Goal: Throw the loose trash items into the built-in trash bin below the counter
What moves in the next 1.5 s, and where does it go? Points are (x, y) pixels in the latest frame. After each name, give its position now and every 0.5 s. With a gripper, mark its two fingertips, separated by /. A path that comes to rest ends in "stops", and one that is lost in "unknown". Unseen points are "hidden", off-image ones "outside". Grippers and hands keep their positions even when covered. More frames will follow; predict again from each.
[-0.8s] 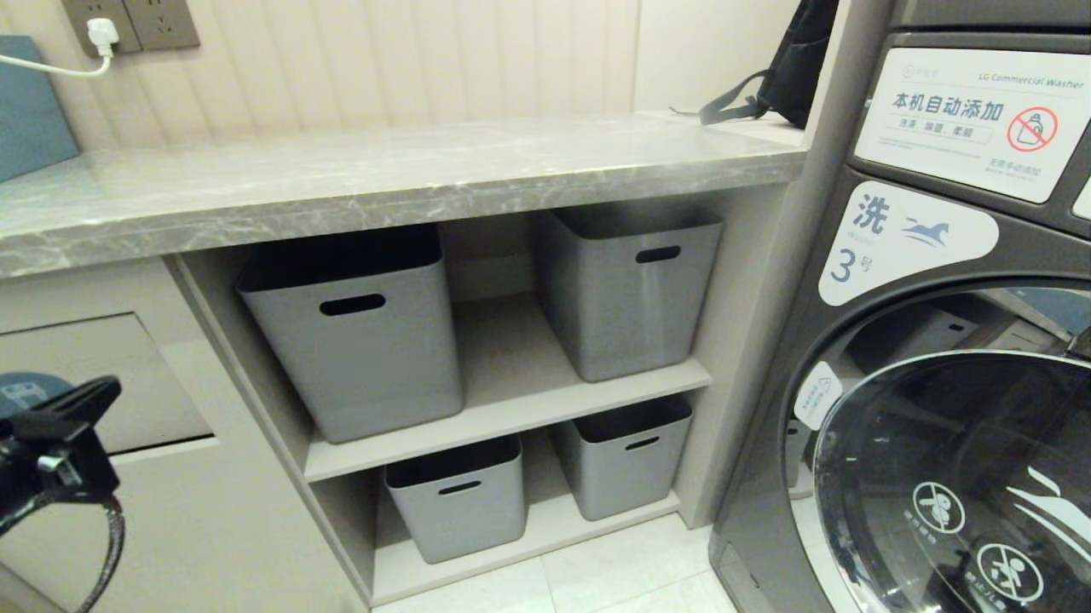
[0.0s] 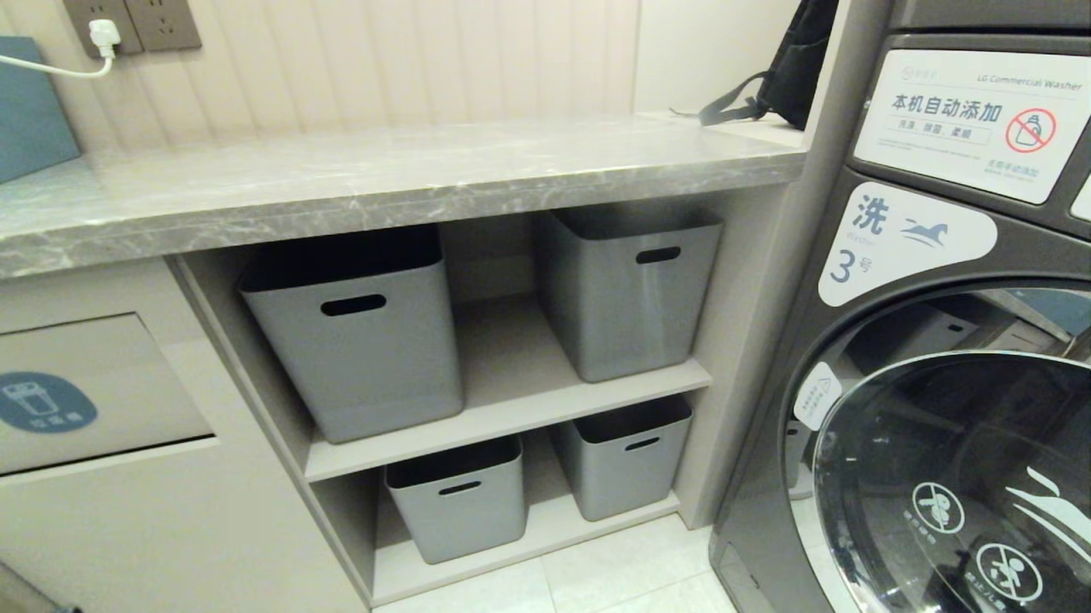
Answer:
robot's left gripper: (71, 589)/(74, 591) outside outside outside

